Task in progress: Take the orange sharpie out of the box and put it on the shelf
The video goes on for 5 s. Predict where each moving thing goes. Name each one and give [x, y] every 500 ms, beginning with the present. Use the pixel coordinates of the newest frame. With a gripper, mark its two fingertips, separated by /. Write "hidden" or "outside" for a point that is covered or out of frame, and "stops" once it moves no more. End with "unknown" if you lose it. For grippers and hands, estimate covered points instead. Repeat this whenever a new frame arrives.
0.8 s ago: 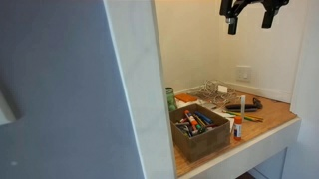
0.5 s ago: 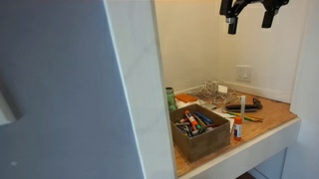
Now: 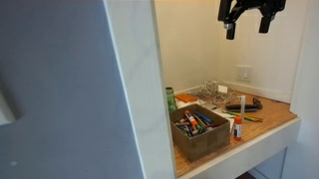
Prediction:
orange sharpie: [183, 124] [183, 124] [183, 124] [183, 124] [183, 124] [183, 124] [183, 124] [183, 124] [183, 124] [183, 124] [189, 110]
gripper: [262, 33]/[232, 39] [230, 66]/[208, 73] [203, 81]/[187, 86] [200, 84]/[185, 89] [201, 93]/[187, 99] [197, 104]/[184, 111] [190, 114]/[181, 121] [186, 120]/[181, 124] [184, 122]/[179, 126] [181, 124]/[180, 125] [188, 111]/[186, 112]

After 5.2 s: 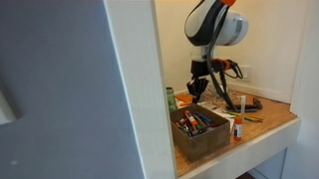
orange sharpie: [192, 103] [215, 81] [231, 69] [235, 71] [240, 74] [240, 82] [236, 96] [233, 109] [234, 114] stops
gripper: [196, 103]/[195, 103] [218, 76]/[216, 76] [235, 68]/[233, 69] [239, 70]/[237, 71] [247, 72]/[245, 72] [245, 82]/[244, 83] [240, 98]/[238, 99] [238, 110]/[237, 110] [238, 113]/[237, 114] [239, 107]/[234, 108] [241, 86]/[231, 87]

